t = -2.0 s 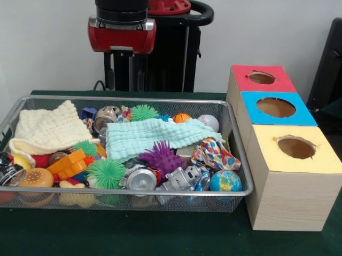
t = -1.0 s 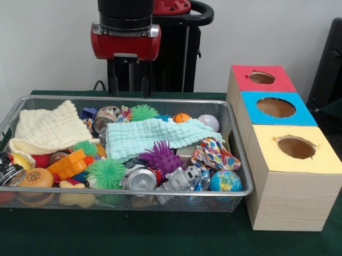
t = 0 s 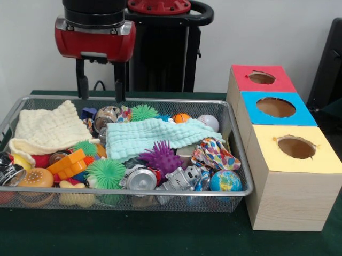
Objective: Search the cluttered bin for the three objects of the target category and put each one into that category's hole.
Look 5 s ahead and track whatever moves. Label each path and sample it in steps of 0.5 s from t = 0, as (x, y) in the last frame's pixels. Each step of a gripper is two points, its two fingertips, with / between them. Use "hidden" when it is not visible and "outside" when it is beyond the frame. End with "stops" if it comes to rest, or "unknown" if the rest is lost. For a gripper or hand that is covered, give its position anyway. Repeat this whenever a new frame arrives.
gripper: (111, 101)/(85, 99) (100, 109)/(72, 107) (95, 122)/(67, 120) (96, 135)/(68, 133) (102, 144)/(76, 143) (103, 154)/(78, 152) (97, 167)/(71, 165) (91, 184)/(65, 183) (87, 193)/(61, 191) (87, 218)/(60, 215) (100, 243)/(74, 241)

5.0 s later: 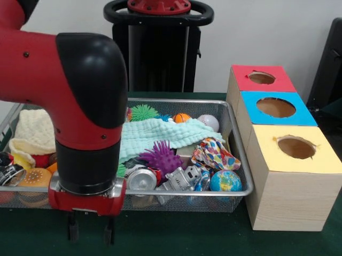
gripper: (101, 244)/(75, 242) (90, 228)/(62, 225) (60, 203)/(30, 199) (56, 196)/(27, 192) (62, 166)/(35, 162) (64, 150)/(38, 147) (65, 151)/(39, 148) (73, 154)/(47, 151) (81, 157)/(55, 155) (87, 166)/(62, 164) (90, 169)/(66, 167)

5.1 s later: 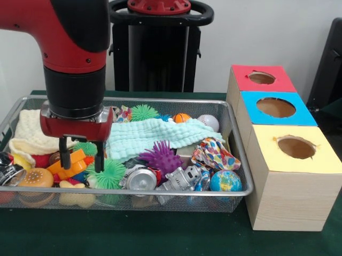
gripper: (91, 170)/(67, 169) (93, 175)/(69, 173) (95, 182)/(72, 181) (96, 187)/(73, 186) stops

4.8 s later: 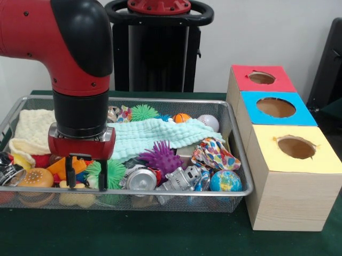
gripper: (96, 188)/(73, 187) (95, 188)/(72, 187) (95, 188)/(72, 187) (94, 187)/(71, 186) (87, 185)/(64, 184) (78, 183)/(55, 181) (80, 182)/(58, 180) (89, 179)/(67, 177) (92, 178)/(71, 177) (94, 179)/(73, 177) (90, 180)/(69, 178)

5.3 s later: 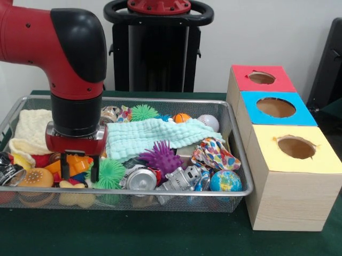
gripper: (88, 180)/(67, 179) (88, 181)/(66, 179) (87, 181)/(66, 180) (87, 181)/(66, 180) (88, 184)/(67, 183) (88, 186)/(67, 185) (88, 187)/(67, 186) (87, 187)/(66, 186) (86, 189)/(65, 188) stops

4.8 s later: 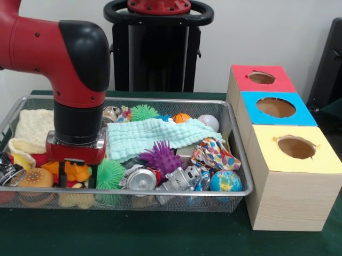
yellow plush toy: (75, 195) (75, 196) (75, 196) (75, 196) (74, 197) (73, 196) (67, 189) (48, 172) (25, 154) (21, 147) (38, 140)
gripper: (85, 191)/(64, 189) (85, 191)/(64, 190) (85, 192)/(63, 191) (80, 192)/(69, 191) (76, 193)/(70, 192) (71, 192)/(71, 192) (66, 185)/(66, 185) (45, 163)/(45, 163) (22, 144)/(22, 144) (16, 136)/(16, 136) (33, 130)/(33, 130)

